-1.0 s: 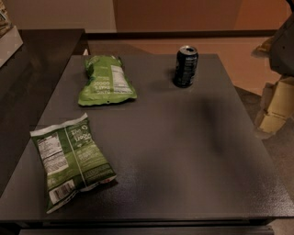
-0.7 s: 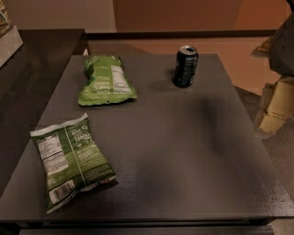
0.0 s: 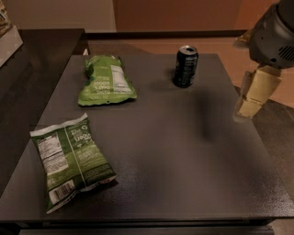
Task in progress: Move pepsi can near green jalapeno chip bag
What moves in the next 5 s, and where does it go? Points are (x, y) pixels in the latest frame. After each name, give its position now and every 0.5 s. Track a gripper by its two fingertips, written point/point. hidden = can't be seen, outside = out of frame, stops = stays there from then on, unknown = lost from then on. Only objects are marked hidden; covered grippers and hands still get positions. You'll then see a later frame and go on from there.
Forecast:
dark blue pepsi can: (186, 67) (186, 67) (186, 67) (186, 67) (186, 67) (186, 67) (186, 67) (185, 67) (182, 67) (172, 72) (166, 79)
robot gripper with beige fingers: (240, 119)/(235, 44) (221, 99)/(223, 33) (207, 88)/(213, 35) (197, 82)/(204, 42) (187, 75)/(195, 50) (183, 73)/(190, 51) (180, 71)/(186, 52) (177, 70)/(182, 53) (176, 68)/(181, 50) (167, 74)/(171, 53) (161, 81)/(164, 59)

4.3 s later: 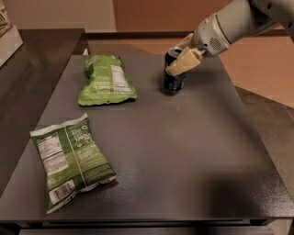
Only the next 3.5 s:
dark blue pepsi can: (175, 70) (168, 76) (162, 83) (155, 91) (146, 103) (136, 111) (128, 117) (128, 117)
robot gripper with beige fingers: (169, 72)/(174, 51) (163, 79)/(167, 57) (157, 86)/(160, 62) (150, 95)/(152, 69) (142, 107)/(142, 79) (133, 117)/(131, 87) (124, 124)/(121, 94) (124, 124)/(121, 94)

